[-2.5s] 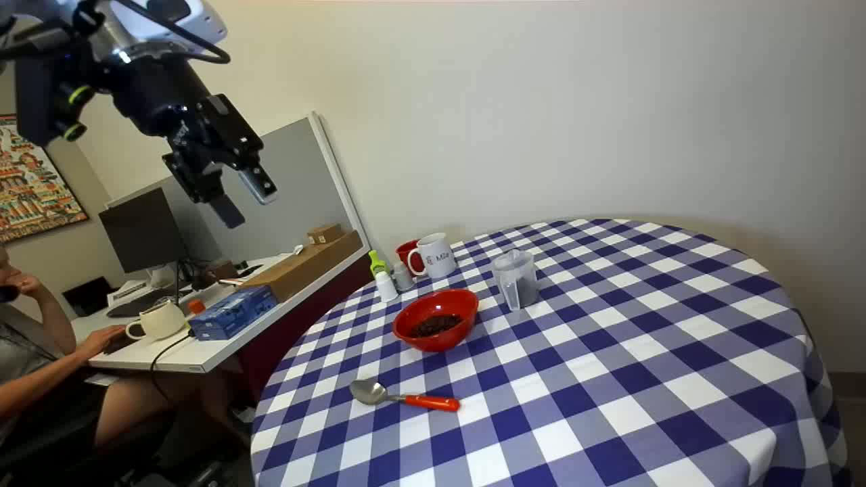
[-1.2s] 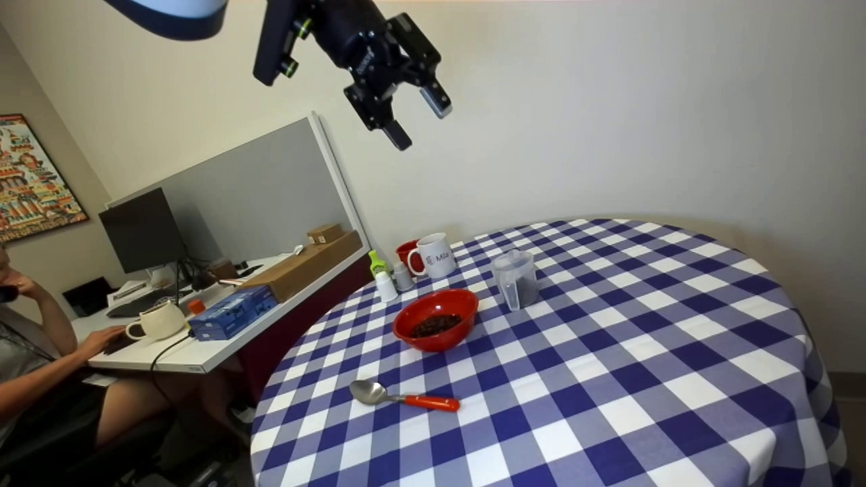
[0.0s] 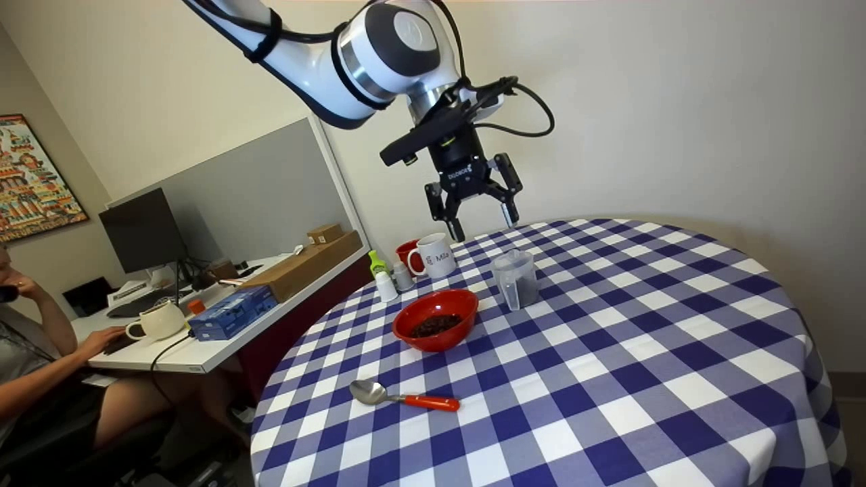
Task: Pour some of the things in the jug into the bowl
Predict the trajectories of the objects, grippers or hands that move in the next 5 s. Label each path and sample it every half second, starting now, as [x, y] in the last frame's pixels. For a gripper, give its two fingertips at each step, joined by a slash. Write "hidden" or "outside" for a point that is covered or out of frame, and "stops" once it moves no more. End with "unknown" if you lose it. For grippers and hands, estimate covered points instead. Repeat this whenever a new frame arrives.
clear plastic jug: [516, 279] [516, 279] [516, 279] [516, 278] [516, 276] [508, 283] [498, 283] [482, 272] [456, 263] [446, 252] [458, 249]
gripper: [513, 227]/[465, 242] [521, 252]/[473, 263] [523, 268]/[477, 278] [521, 280]/[491, 287] [519, 281]/[506, 284] [513, 286]/[499, 290] [502, 285]/[486, 292] [495, 265]/[478, 276] [452, 244]/[440, 258] [449, 225]/[441, 239] [461, 224]/[457, 239]

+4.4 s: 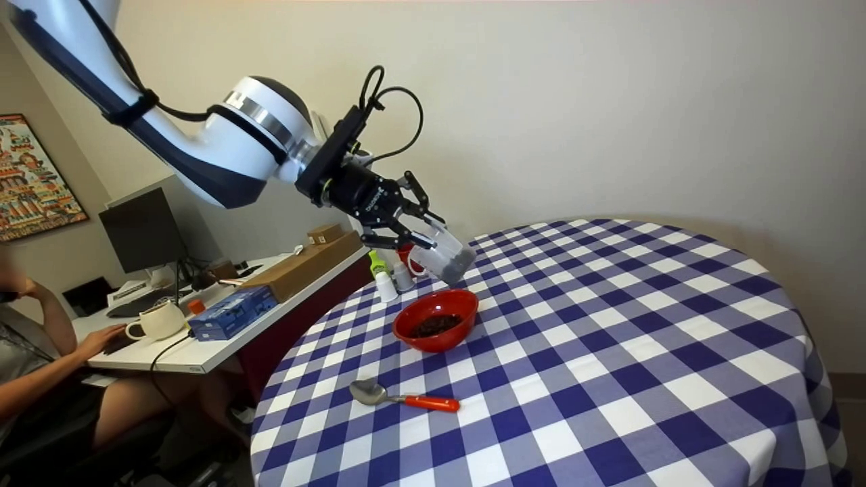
clear plastic jug: [442, 254] [458, 246] [461, 262] [455, 260] [448, 258] [448, 257] [451, 256] [450, 253] [448, 249] [446, 247] [443, 243]
gripper: [446, 229]/[437, 243] [459, 221]/[455, 236] [461, 238]/[458, 252] [454, 235]/[453, 249] [439, 234]/[440, 247] [435, 233]/[438, 244] [434, 232]/[438, 242] [432, 231]/[437, 240] [427, 225]/[434, 232] [424, 225]/[431, 232] [420, 221]/[428, 227]

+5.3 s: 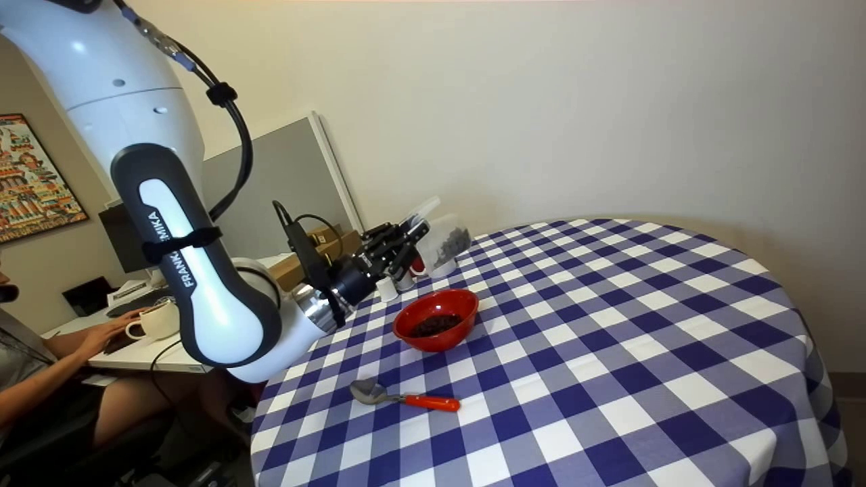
clear plastic jug: [441, 239] [437, 231] [433, 223] [433, 222] [436, 220] [444, 227] [453, 240] [472, 254] [494, 268] [485, 294] [497, 276]
gripper: [417, 218]/[425, 224] [412, 211]/[420, 216] [408, 206]/[416, 210] [406, 206]/[415, 210] [408, 204]/[417, 208] [422, 205]/[429, 213] [438, 215]/[440, 227] [458, 221]/[455, 237] [493, 232]/[484, 249] [480, 285]/[465, 296] [489, 278]/[472, 283]

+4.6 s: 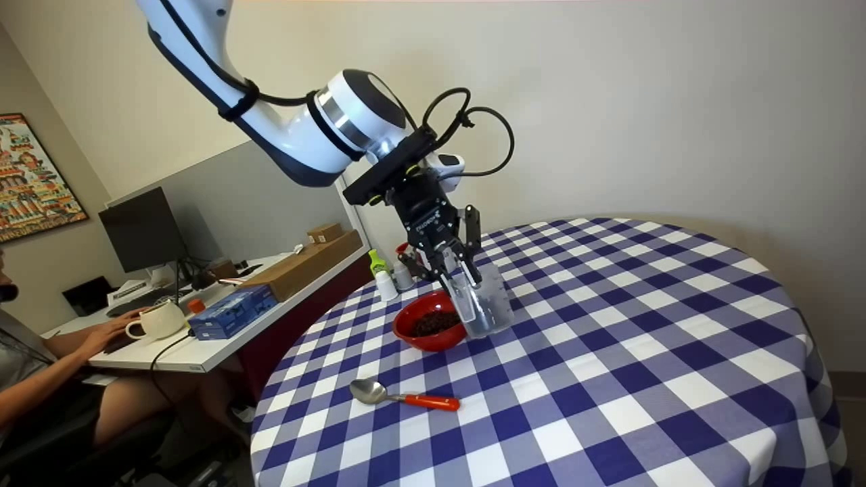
clear plastic jug: [480, 299] [502, 271] [530, 256] [494, 280] [480, 293] [489, 294] [498, 295] [519, 327] [521, 336] stops
gripper: [479, 288]/[463, 298] [495, 271]/[478, 277] [538, 248]/[521, 254] [495, 282]/[478, 289] [480, 281]/[463, 290] [511, 259]/[493, 271] [517, 265]/[500, 276] [547, 320]/[531, 331] [544, 338]/[543, 340] [554, 321]/[531, 339] [568, 309]/[519, 346]

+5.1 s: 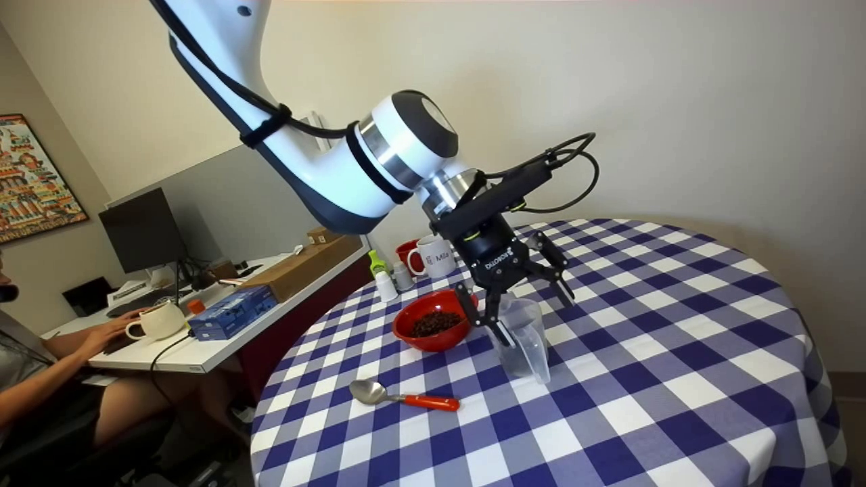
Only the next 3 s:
clear plastic jug: [520, 340] [520, 340] [520, 340] [522, 335] [525, 329] [531, 321] [533, 319]
gripper: [569, 308]/[517, 346] [569, 302]/[509, 342] [574, 311]/[510, 349] [569, 309]/[508, 343] [585, 310]/[527, 343] [609, 292]/[551, 327] [603, 272]/[546, 306]

